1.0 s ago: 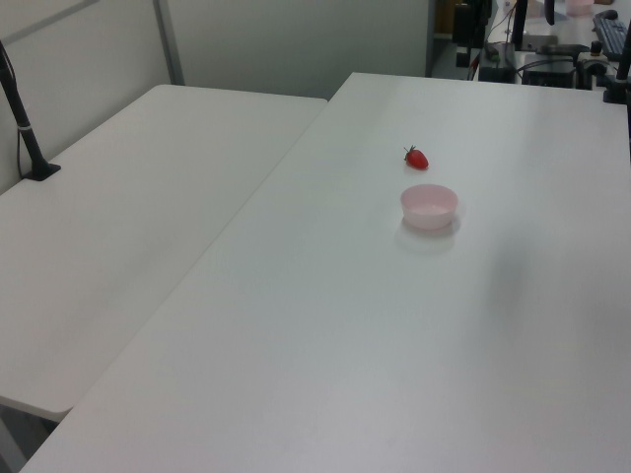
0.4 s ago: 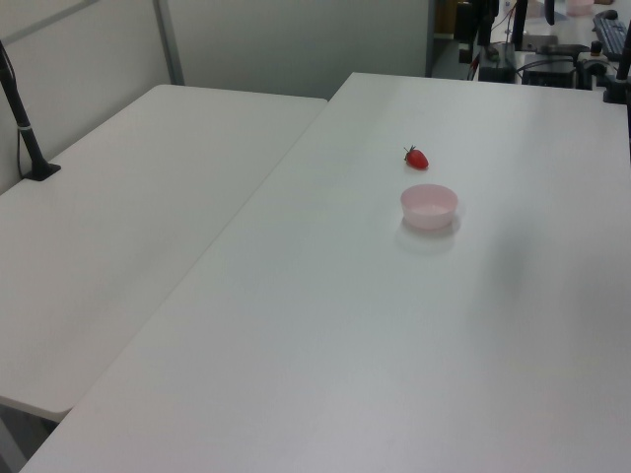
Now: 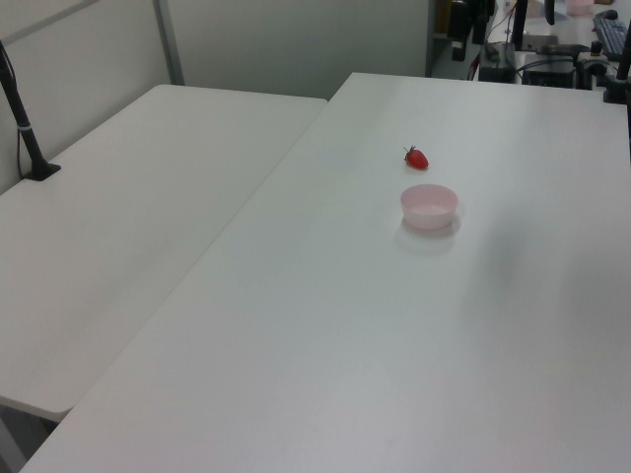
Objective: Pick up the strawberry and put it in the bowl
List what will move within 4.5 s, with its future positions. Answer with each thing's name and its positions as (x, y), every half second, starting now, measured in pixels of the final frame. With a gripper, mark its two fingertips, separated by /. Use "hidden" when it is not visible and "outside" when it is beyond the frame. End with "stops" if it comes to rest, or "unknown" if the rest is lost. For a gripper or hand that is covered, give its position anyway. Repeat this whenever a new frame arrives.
red strawberry: (416, 159) (416, 159) (416, 159) (416, 159) (417, 158) (421, 152) (428, 150) (432, 180) (431, 211) (433, 212)
gripper: (476, 45)/(458, 61) (447, 69)/(426, 84) (430, 118)/(408, 133) (427, 144)/(405, 155) (428, 158)/(409, 167) (420, 145)/(411, 154) (431, 147)/(427, 157) (434, 176)/(431, 187) (434, 170)/(429, 193) (457, 109)/(443, 133)

